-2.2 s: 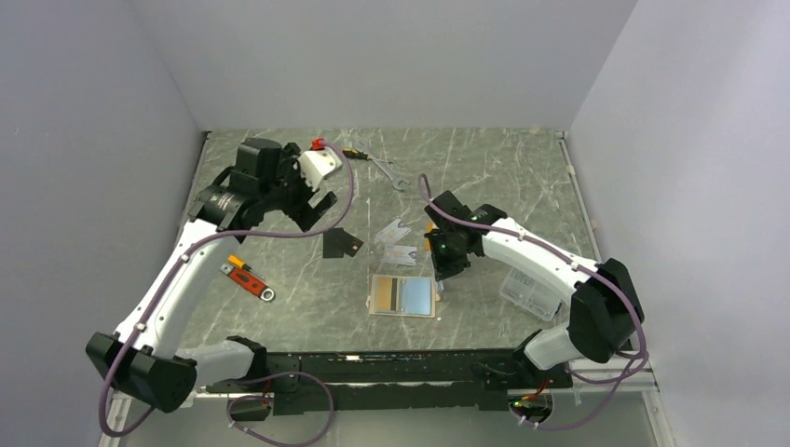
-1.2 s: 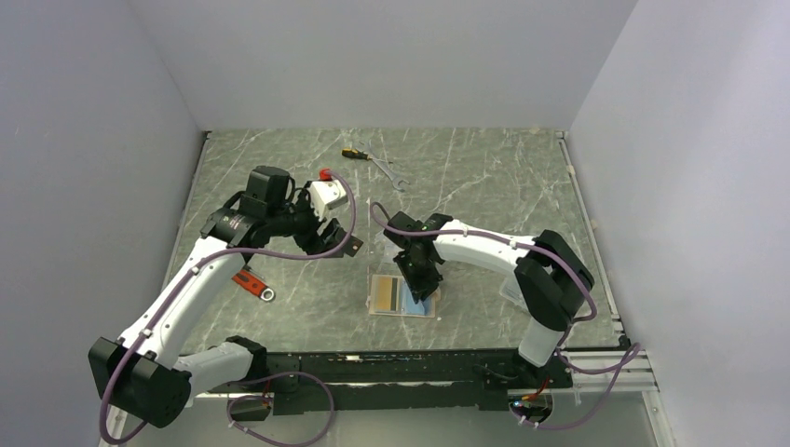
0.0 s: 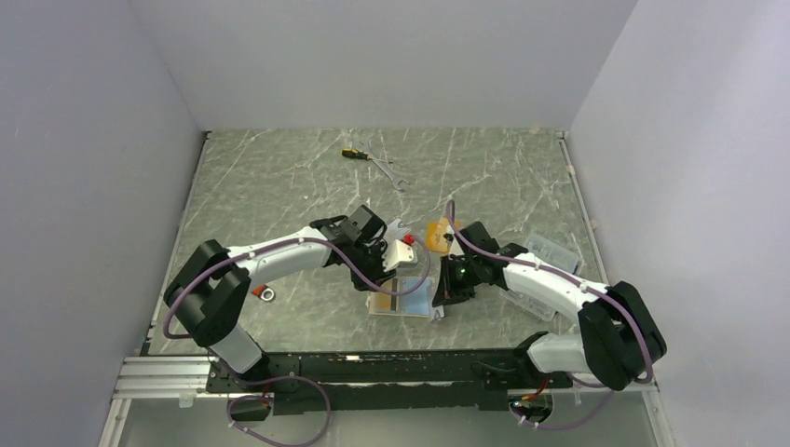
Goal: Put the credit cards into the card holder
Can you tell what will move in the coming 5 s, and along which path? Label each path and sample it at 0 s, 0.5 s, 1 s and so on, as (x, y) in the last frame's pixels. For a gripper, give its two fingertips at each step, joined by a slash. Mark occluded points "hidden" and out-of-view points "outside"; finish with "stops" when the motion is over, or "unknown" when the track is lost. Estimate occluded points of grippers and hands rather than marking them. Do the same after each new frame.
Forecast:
robot's left gripper: (376, 280)/(377, 290) (378, 282)/(379, 288) (377, 281)/(378, 287) (377, 284)/(377, 289) (376, 284)/(376, 289) (377, 284)/(377, 288) (376, 285)/(376, 288) (379, 282)/(379, 285) (411, 273)/(411, 278) (409, 286)/(409, 291) (408, 289)/(408, 292)

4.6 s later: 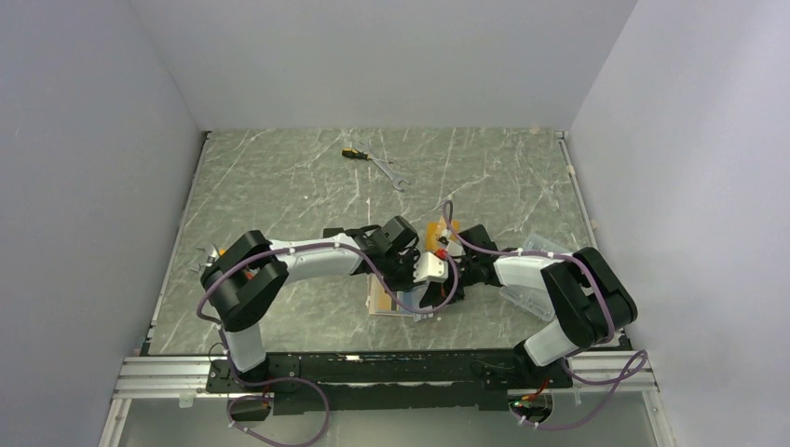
silver credit card: (425, 311) (429, 313) (431, 314) (428, 315) (422, 313) (413, 310) (405, 307) (407, 308) stops
robot's left gripper: (410, 287)/(410, 291) (408, 289)/(407, 292) (407, 289)/(406, 292) (404, 289)/(403, 294) (389, 267)/(388, 275) (370, 279)/(370, 286) (365, 274)/(365, 280) (372, 280)/(372, 286) (365, 291)/(364, 296) stops
robot's right gripper: (420, 305)/(421, 305) (428, 305)/(428, 305) (428, 306)/(428, 306) (424, 308)/(424, 309) (423, 307)/(424, 307) (416, 297)/(416, 298) (399, 300)/(400, 301) (405, 297)/(405, 297) (407, 304)/(407, 304) stops

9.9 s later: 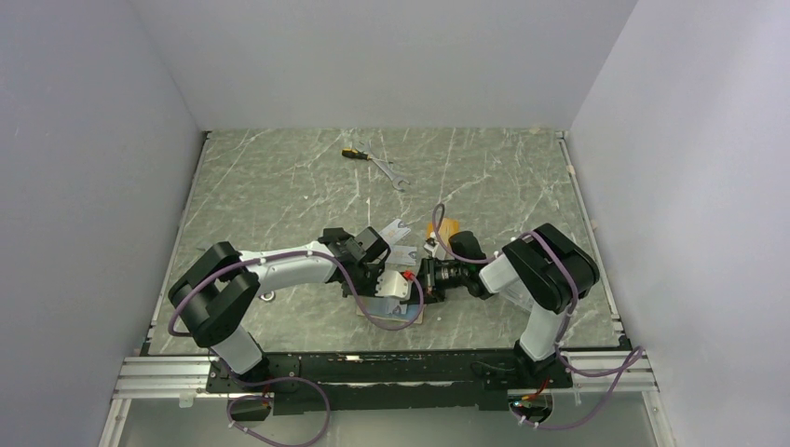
tan card holder with blue sleeves: (391, 300) (391, 301) (390, 301) (410, 306) stops
robot's left gripper: (362, 290)/(362, 290) (362, 291)/(362, 291) (363, 291)/(363, 291) (379, 301)/(379, 301) stops
robot's right gripper: (399, 301)/(400, 302) (400, 301)/(400, 301) (399, 303)/(399, 304) (410, 298)/(410, 299) (415, 311)/(415, 311) (411, 314)/(411, 314) (404, 309)/(410, 312) (418, 304)/(424, 305) (414, 314)/(414, 314) (403, 307)/(404, 307) (420, 303)/(421, 303)

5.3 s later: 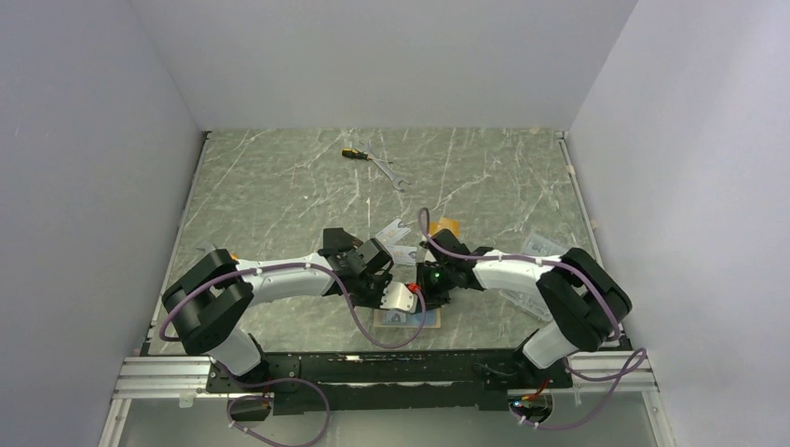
robot's left gripper: (374, 301)/(374, 301) (373, 301)/(373, 301) (359, 296)/(359, 296) (333, 238)/(334, 241) (331, 238)/(331, 238) (331, 234)/(331, 234) (331, 236)/(331, 236) stops
robot's right gripper: (410, 311)/(410, 311) (402, 309)/(403, 309) (417, 291)/(421, 292) (395, 241)/(405, 242) (374, 229)/(379, 229) (367, 228)/(372, 229) (363, 229)/(370, 231) (360, 235)/(367, 238) (356, 241)/(363, 245) (355, 242)/(361, 247) (353, 230)/(360, 233)

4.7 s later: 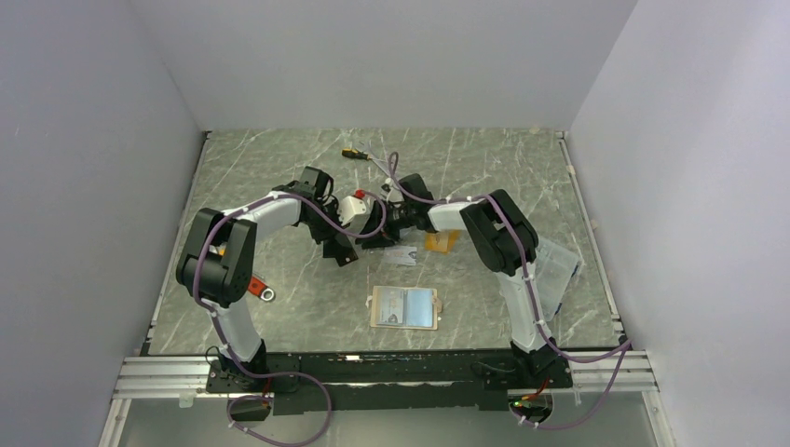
robot's left gripper: (334, 239)/(334, 239) (336, 240)/(336, 240) (338, 256)/(338, 256) (333, 246)/(333, 246) (338, 250)/(338, 250) (336, 252)/(336, 252) (337, 252)/(337, 252) (338, 254)/(338, 254) (330, 246)/(330, 246) (323, 247)/(323, 247) (321, 249)/(321, 249)

